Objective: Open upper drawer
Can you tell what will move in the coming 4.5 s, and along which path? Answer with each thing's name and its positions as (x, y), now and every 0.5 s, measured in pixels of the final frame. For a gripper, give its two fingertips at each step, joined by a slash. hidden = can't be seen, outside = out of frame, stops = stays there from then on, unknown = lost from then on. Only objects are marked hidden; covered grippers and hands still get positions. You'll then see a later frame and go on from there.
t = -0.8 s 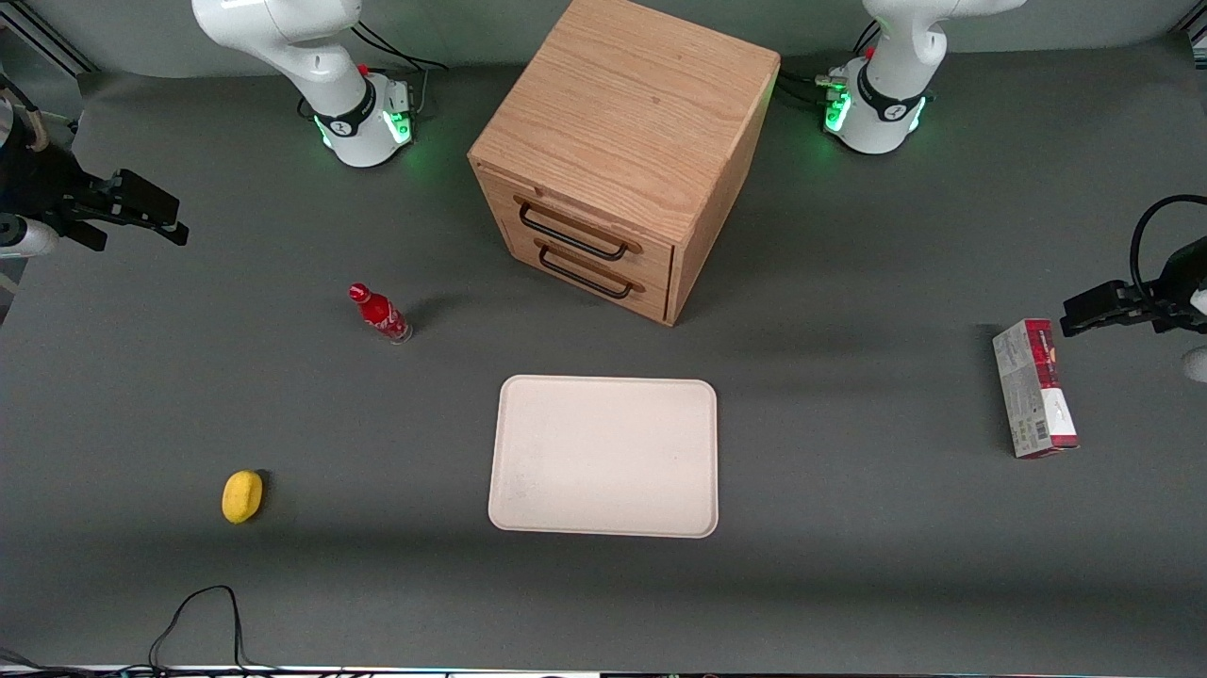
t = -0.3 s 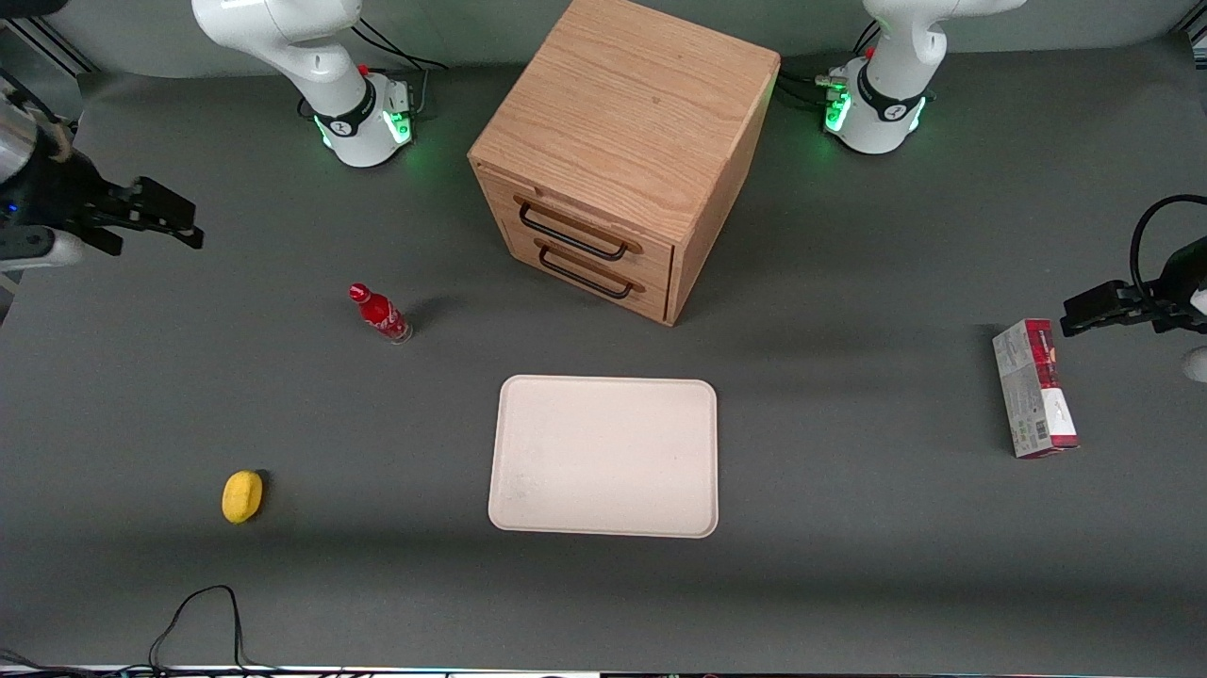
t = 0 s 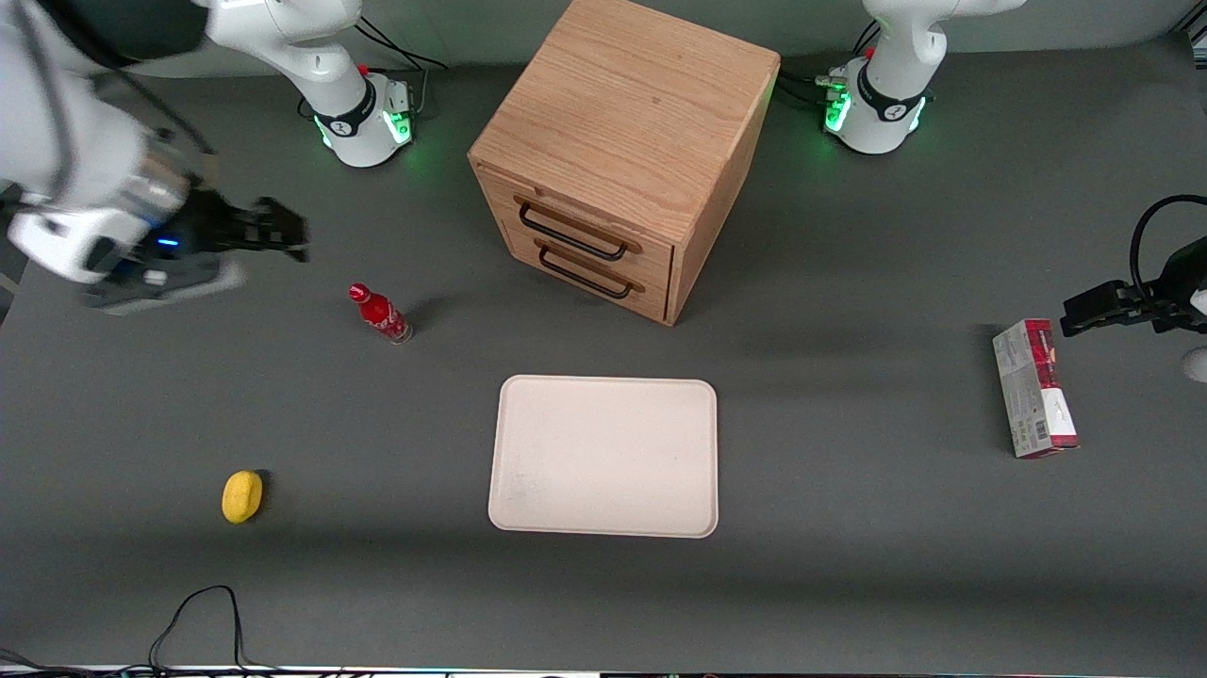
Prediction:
wooden upper drawer with black handle: (609, 164) (609, 164) (609, 164) (609, 165) (607, 168) (606, 170) (585, 208) (555, 264) (539, 292) (539, 292)
gripper: (229, 274)/(302, 256) (441, 259)/(496, 216) (531, 254)/(572, 203) (538, 282)/(574, 232) (544, 286)/(578, 238) (541, 293)/(571, 243) (511, 335)/(541, 283) (462, 401)/(492, 346) (399, 451)/(441, 394) (257, 419)/(320, 367)

